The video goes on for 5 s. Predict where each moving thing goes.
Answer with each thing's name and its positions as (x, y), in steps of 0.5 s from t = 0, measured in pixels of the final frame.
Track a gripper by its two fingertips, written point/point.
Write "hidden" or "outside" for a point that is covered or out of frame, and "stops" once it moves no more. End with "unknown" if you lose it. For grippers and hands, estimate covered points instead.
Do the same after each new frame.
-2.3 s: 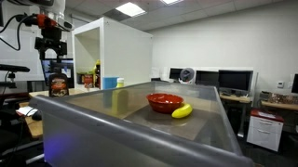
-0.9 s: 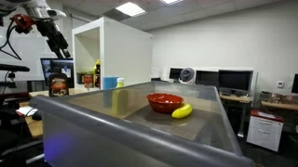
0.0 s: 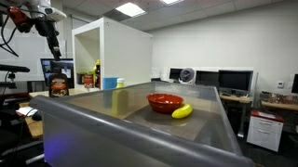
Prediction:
dark brown syrup bottle: (58, 84) (58, 84) (58, 84) (58, 84) (58, 84) (59, 84) (62, 83) (64, 83) stops
gripper: (59, 56)/(59, 61) (61, 60)/(61, 64) (62, 66)/(62, 68) (61, 71)/(61, 72) (60, 74)/(61, 74) (60, 74)/(62, 74) (62, 74)/(66, 74) (62, 74)/(67, 74) (61, 74)/(68, 74) (58, 75)/(67, 74) (51, 76)/(69, 77)

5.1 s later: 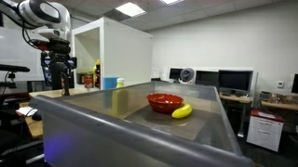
gripper: (51, 76)/(69, 77) (51, 73)/(71, 74) (52, 67)/(70, 68) (53, 61)/(67, 62) (61, 61)/(67, 61) (68, 68)/(66, 68) (71, 70)/(64, 70) (72, 70)/(61, 70) (70, 71)/(63, 70) (65, 71)/(61, 71) (62, 69)/(59, 69)

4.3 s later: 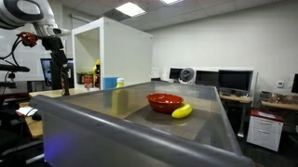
dark brown syrup bottle: (65, 82) (65, 82) (65, 82) (65, 82) (65, 82) (65, 82) (69, 81) (74, 79) (79, 78) (83, 77) (87, 76)
gripper: (67, 72)/(62, 72) (62, 69)/(59, 70) (62, 68)/(60, 68) (64, 69)/(62, 69) (65, 70)/(63, 70) (65, 71)/(64, 71) (66, 71)/(65, 71) (71, 70)/(70, 70) (78, 68)/(77, 68) (83, 65)/(82, 65) (86, 64)/(84, 65)

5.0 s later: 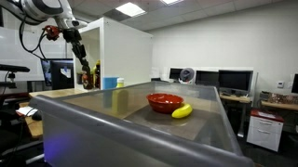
dark brown syrup bottle: (87, 76) (90, 76) (94, 77) (94, 77) (95, 77) (95, 77) (95, 77) (95, 77) (96, 77) stops
gripper: (86, 64)/(84, 65) (89, 64)/(87, 64) (92, 65)/(91, 65) (92, 65)/(91, 65) (93, 64)/(92, 64) (93, 64)/(92, 64) (92, 65)/(91, 65) (93, 65)/(91, 65) (94, 65)/(92, 65) (94, 64)/(91, 64) (93, 64)/(88, 64)

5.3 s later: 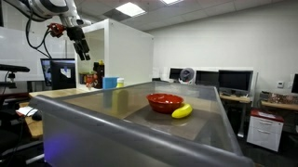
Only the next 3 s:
gripper: (88, 60)/(84, 60) (79, 57)/(72, 56) (67, 56)/(59, 57) (60, 56)/(52, 58) stops

